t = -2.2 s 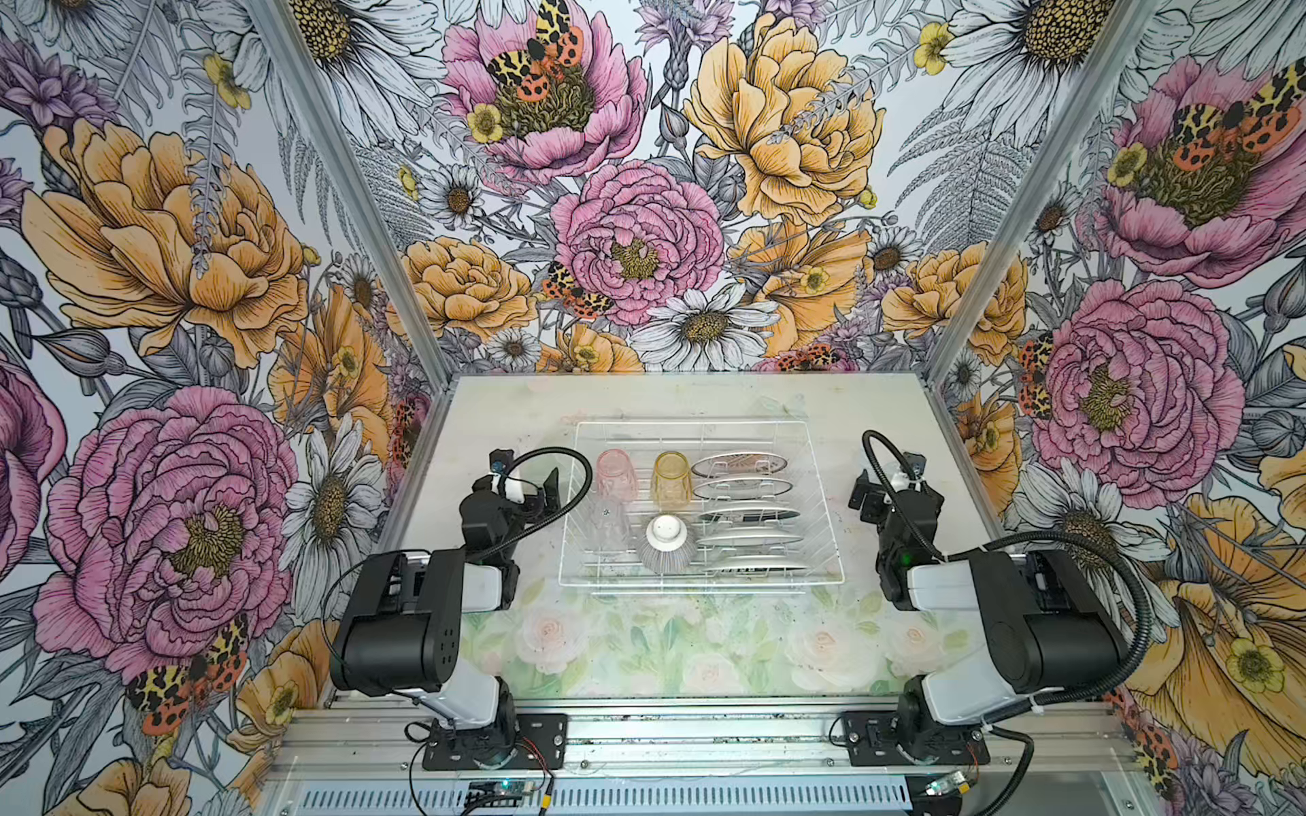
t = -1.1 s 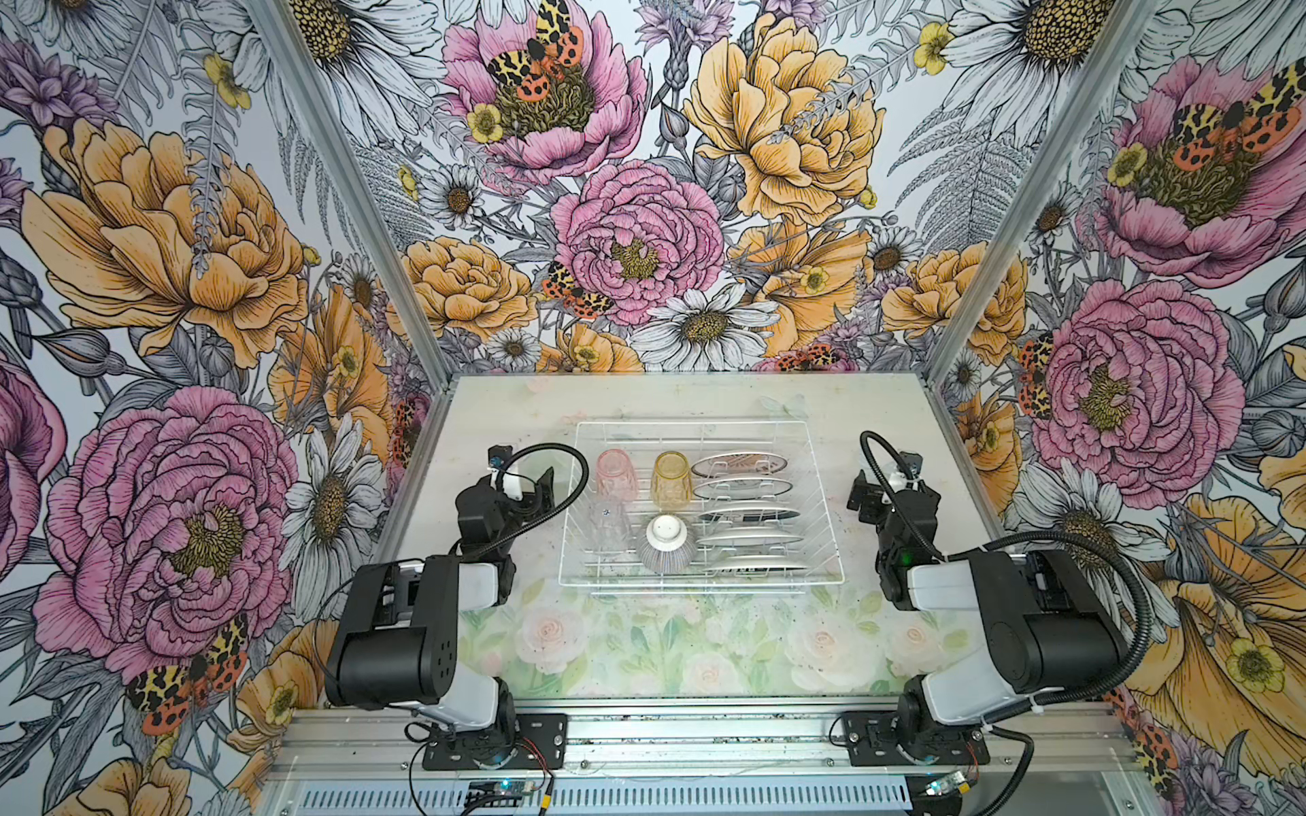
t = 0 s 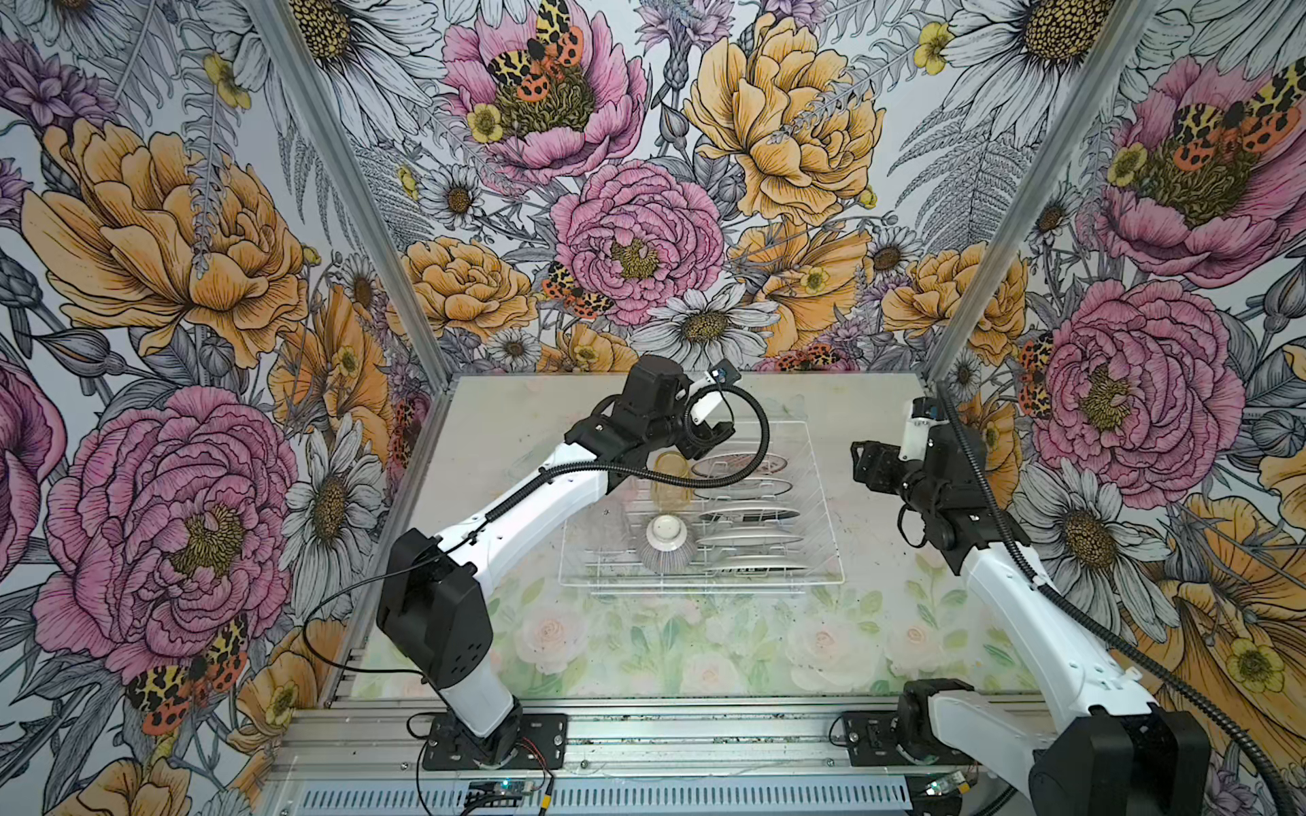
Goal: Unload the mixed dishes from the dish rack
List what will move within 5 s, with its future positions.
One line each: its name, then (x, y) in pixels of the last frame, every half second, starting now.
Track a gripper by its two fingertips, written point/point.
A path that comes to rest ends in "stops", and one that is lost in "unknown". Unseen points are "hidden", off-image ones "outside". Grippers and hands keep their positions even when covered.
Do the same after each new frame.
plate with orange sunburst pattern: (739, 465) (739, 465) (739, 465) (739, 465) (739, 464) (739, 459) (737, 446) (731, 419) (730, 395) (747, 391) (784, 392)
robot's left gripper: (704, 392)/(729, 424) (734, 420)/(745, 450) (744, 441)/(751, 470) (742, 449)/(747, 468) (737, 445)/(740, 457) (736, 438)/(736, 441) (735, 438)/(735, 440) (721, 403)/(722, 406) (707, 376)/(709, 378) (717, 391)/(718, 391) (745, 393)/(746, 393)
robot's right gripper: (853, 446)/(893, 453) (828, 449)/(866, 454) (829, 448)/(866, 453) (829, 448)/(867, 452) (829, 448)/(868, 452) (829, 448)/(868, 452) (829, 448)/(868, 452) (827, 449)/(865, 453) (808, 448)/(834, 449) (798, 432)/(810, 434) (797, 421)/(802, 424)

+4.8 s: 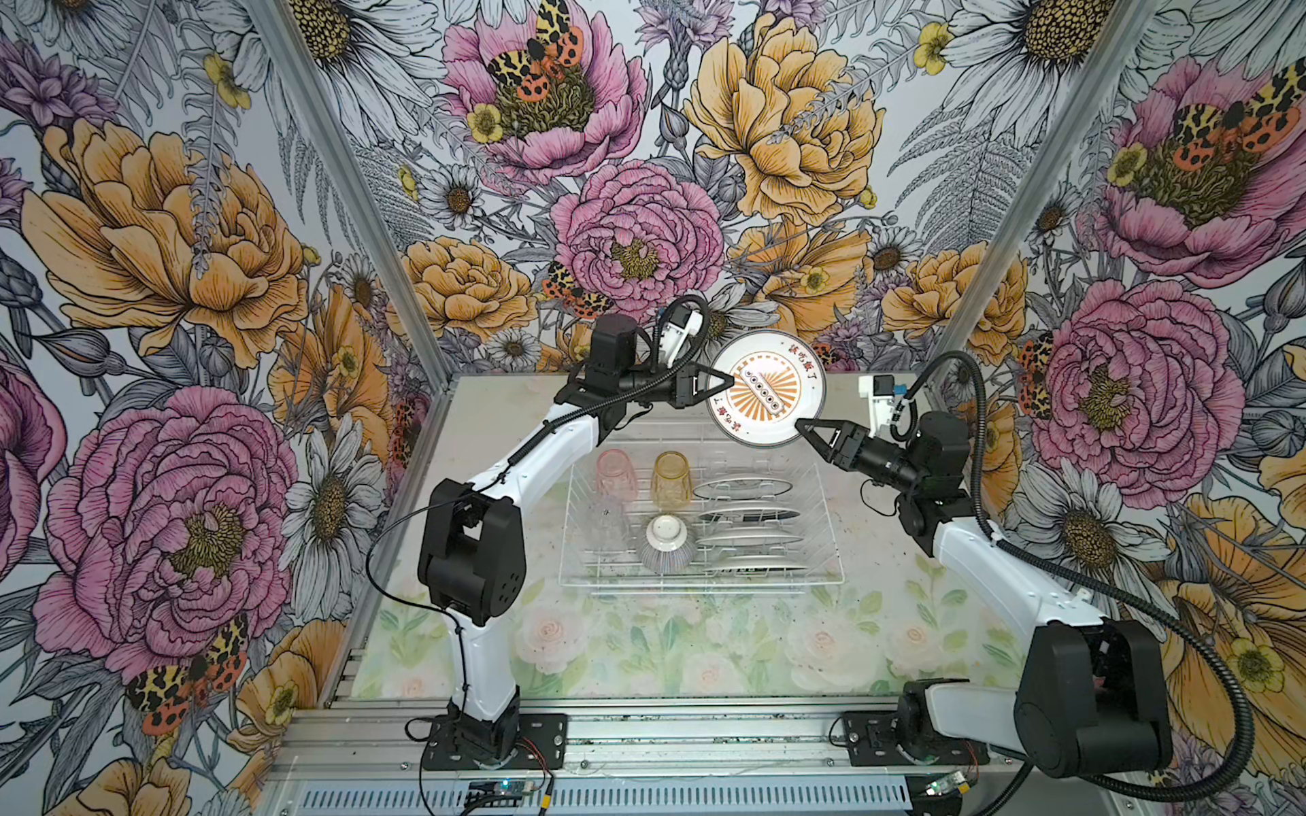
plate with orange sunburst pattern: (765, 390) (811, 397) (858, 404) (891, 433) (870, 477) (859, 482) stops
robot's left gripper: (733, 382)/(734, 382) (749, 397)/(750, 397) (743, 406)/(749, 409) (697, 405)/(713, 415) (699, 424)/(714, 436) (703, 428)/(718, 441) (701, 439)/(716, 452) (701, 441)/(715, 454) (698, 437)/(727, 466) (731, 448)/(749, 481) (737, 464)/(746, 492)
robot's right gripper: (797, 422)/(805, 425) (802, 419)/(802, 420) (824, 416)/(825, 416) (913, 452)/(914, 453) (884, 490)/(886, 492) (873, 493)/(875, 496) (875, 502)/(885, 513) (881, 504)/(894, 518) (897, 500)/(917, 519) (885, 478)/(907, 493) (887, 467)/(909, 482)

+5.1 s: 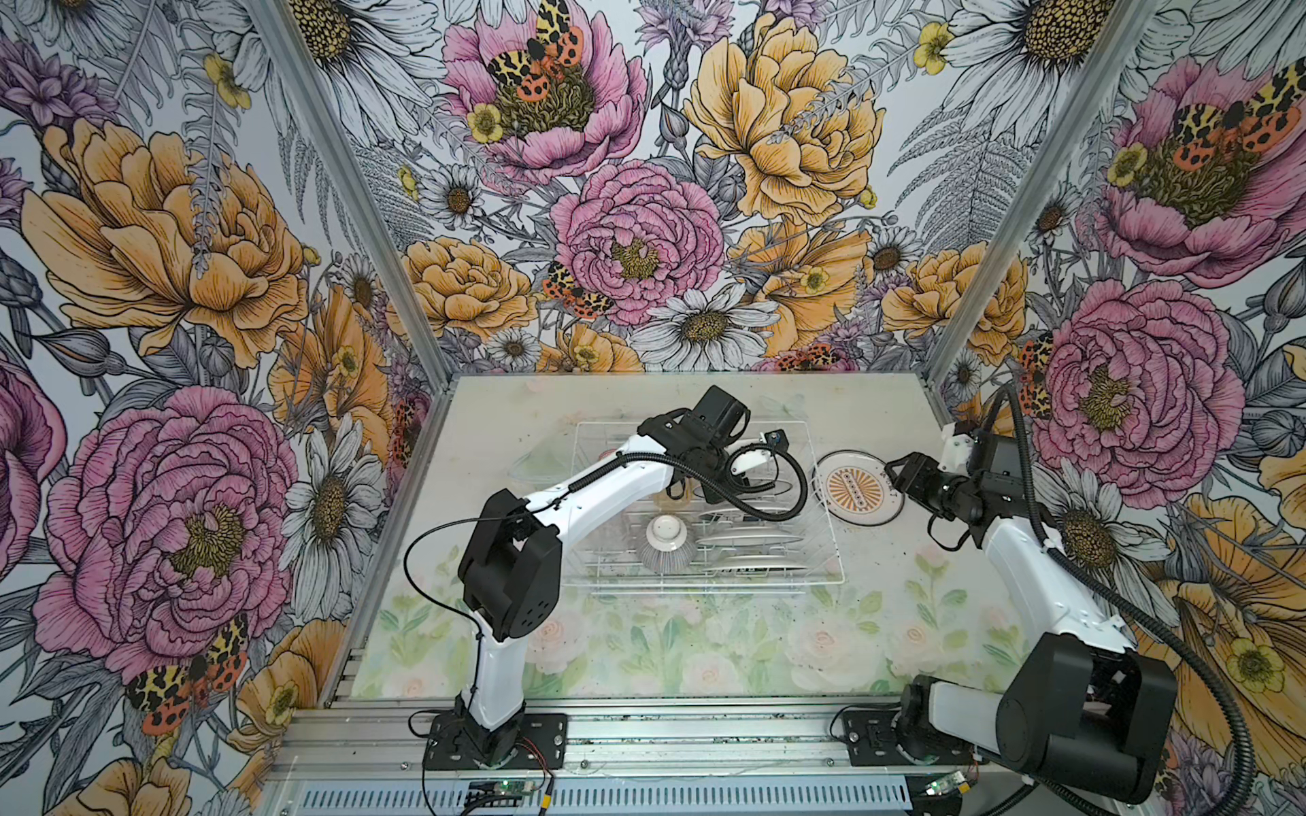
white plate with thin dark rim: (743, 490) (743, 490) (743, 486) (743, 479) (743, 444) (744, 411) (755, 404) (773, 407) (785, 414) (787, 416) (843, 421)
robot's left gripper: (736, 466)/(745, 491) (739, 463)/(743, 477) (740, 460)/(740, 464) (740, 458)/(740, 461) (730, 426)/(731, 429) (717, 394)/(719, 396) (722, 393)/(724, 394) (734, 396)/(735, 397) (751, 405)/(752, 406) (752, 400)/(764, 408) (700, 396)/(721, 411)
robot's right gripper: (887, 467)/(909, 482) (888, 465)/(910, 480) (888, 465)/(910, 480) (889, 463)/(911, 478) (886, 461)/(907, 474) (849, 455)/(867, 462) (818, 441)/(831, 443) (814, 417)/(820, 420) (813, 416)/(815, 417) (812, 420)/(813, 420) (878, 417)/(879, 418)

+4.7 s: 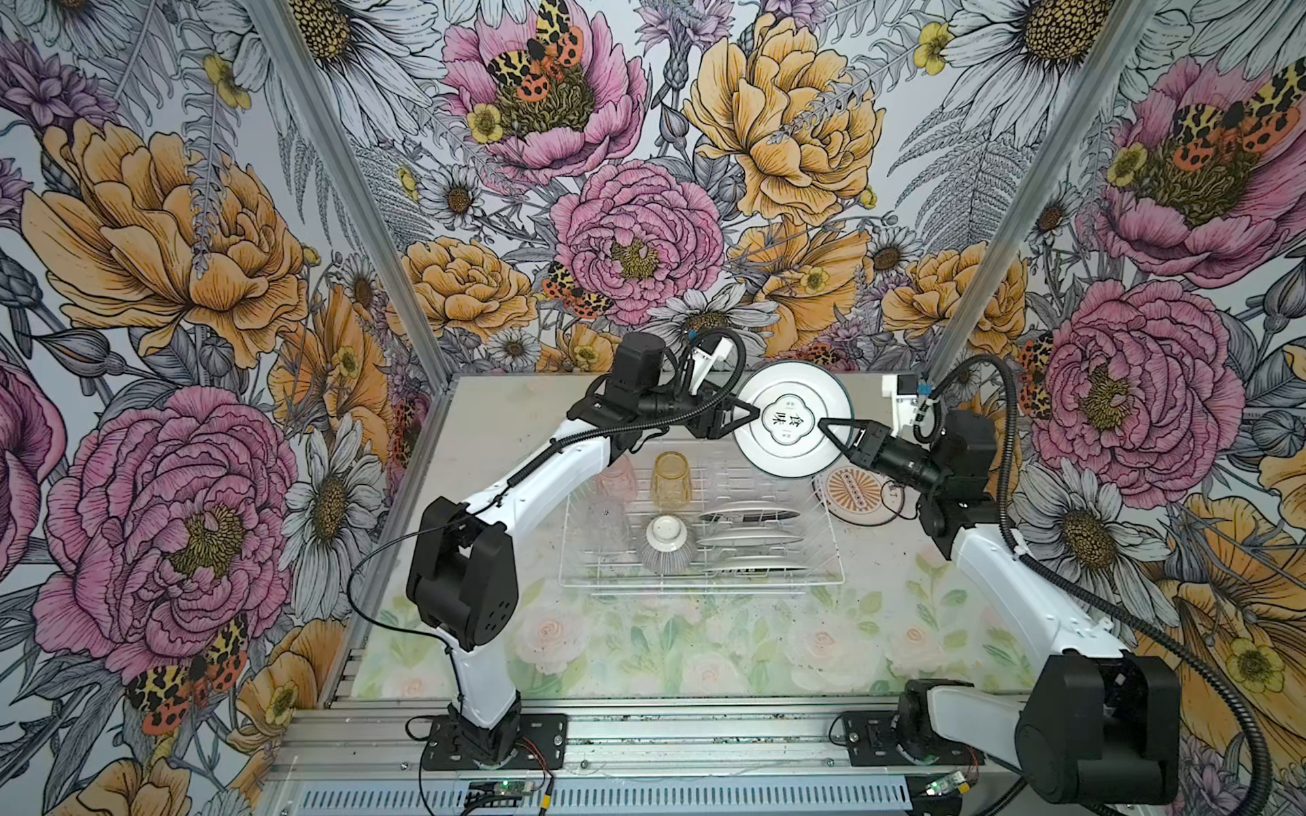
white plate with thin dark rim: (792, 418) (889, 423) (893, 462) (880, 481) (875, 485) (872, 486) (869, 488) stops
robot's left gripper: (743, 402)/(758, 413) (668, 407)/(694, 422) (658, 412)/(686, 427) (664, 420)/(693, 435) (666, 419)/(693, 434) (667, 421)/(695, 437) (667, 422)/(695, 438) (667, 422)/(694, 438) (666, 423)/(693, 439) (665, 426)/(693, 442) (685, 439)/(711, 461)
robot's right gripper: (822, 421)/(823, 422) (919, 427)/(921, 429) (917, 475)/(918, 477) (902, 488)/(903, 491) (897, 490)/(900, 495) (897, 496)/(905, 506) (895, 502)/(907, 514) (886, 495)/(911, 516) (873, 485)/(907, 509) (863, 481)/(899, 504) (881, 475)/(918, 498)

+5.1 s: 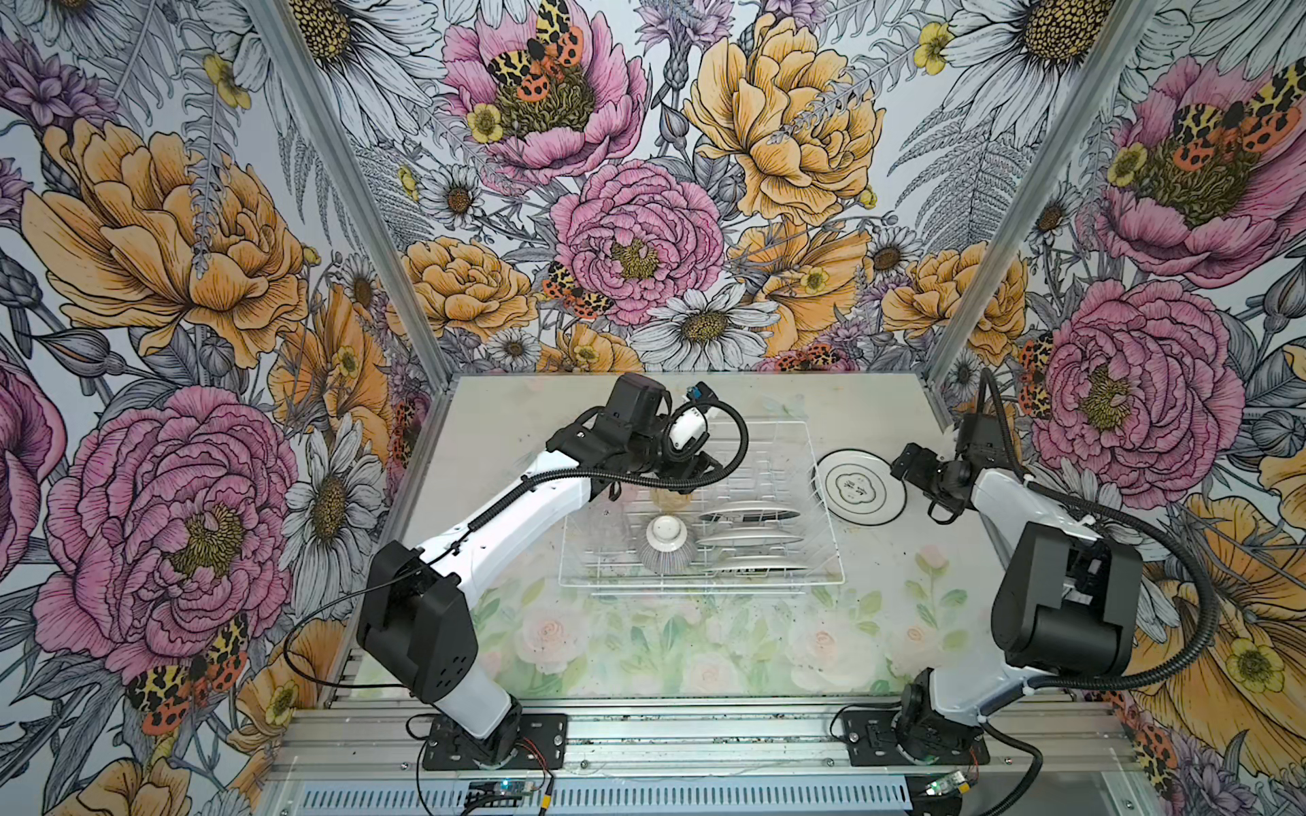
plate with green and red rim: (745, 518) (745, 518) (745, 518) (745, 518) (745, 513) (745, 510) (745, 506) (748, 486) (753, 457) (757, 427) (764, 405)
robot's left gripper: (695, 444)/(720, 470) (735, 473)/(748, 506) (747, 498)/(754, 524) (745, 494)/(750, 511) (742, 487)/(744, 497) (741, 484)/(741, 488) (740, 484)/(741, 487) (738, 472)/(739, 475) (730, 443)/(731, 445) (712, 409)/(713, 410) (729, 401)/(731, 401)
robot's right gripper: (891, 466)/(930, 490) (879, 452)/(919, 473) (878, 450)/(918, 471) (877, 451)/(916, 472) (873, 452)/(912, 472) (871, 452)/(910, 472) (869, 452)/(907, 472) (867, 453)/(905, 471) (861, 451)/(897, 468) (837, 436)/(859, 438) (803, 433)/(817, 431)

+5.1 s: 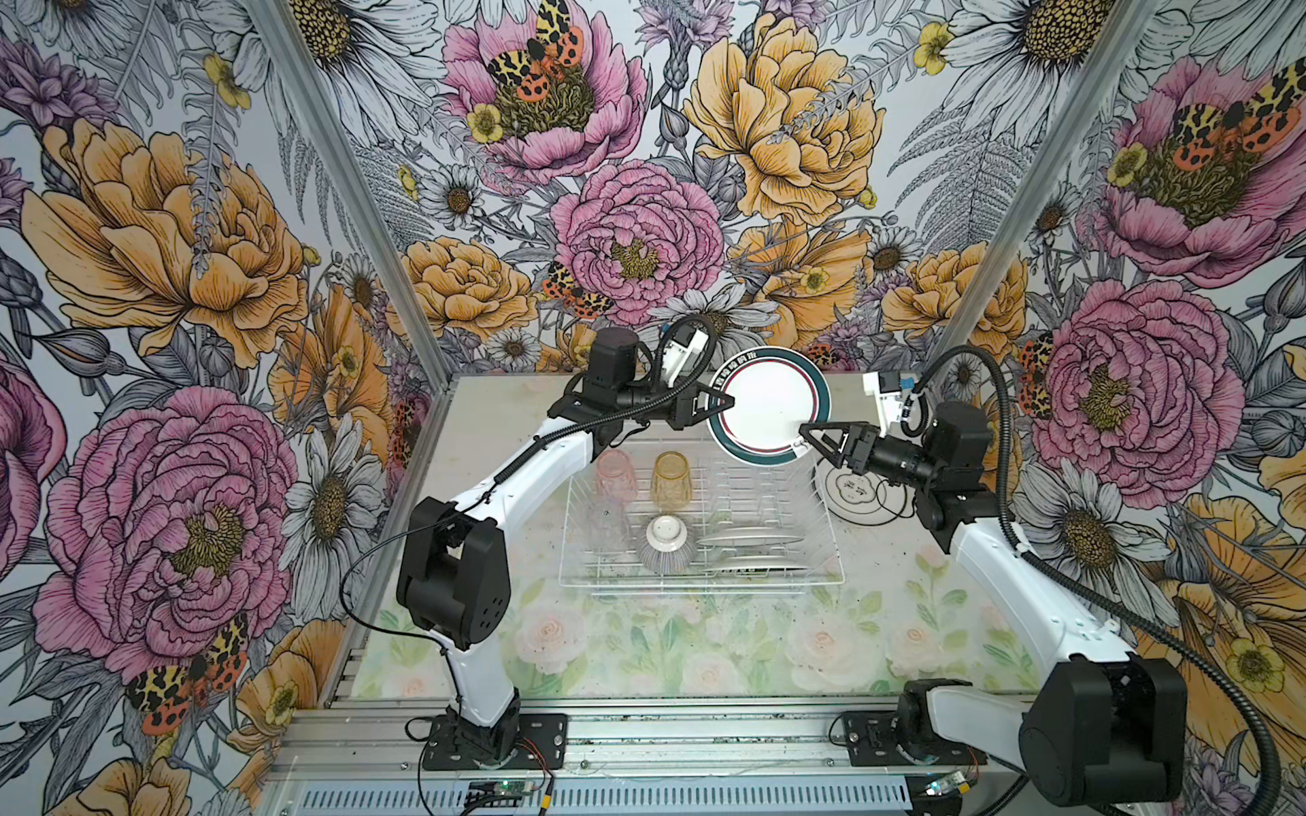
plate with green and red rim: (767, 406) (786, 418) (784, 418) (840, 423) (877, 444) (882, 474) (876, 481) (871, 488) stops
robot's left gripper: (733, 402)/(734, 402) (750, 414)/(751, 415) (749, 409)/(755, 414) (726, 408)/(741, 420) (701, 445)/(722, 469) (708, 475)/(726, 503) stops
robot's right gripper: (802, 427)/(813, 427) (804, 411)/(808, 412) (806, 411)/(807, 412) (833, 407)/(834, 408) (910, 447)/(913, 449) (896, 480)/(898, 482) (889, 480)/(895, 485) (886, 479)/(902, 494) (886, 493)/(907, 511) (881, 489)/(914, 512) (866, 478)/(906, 503)

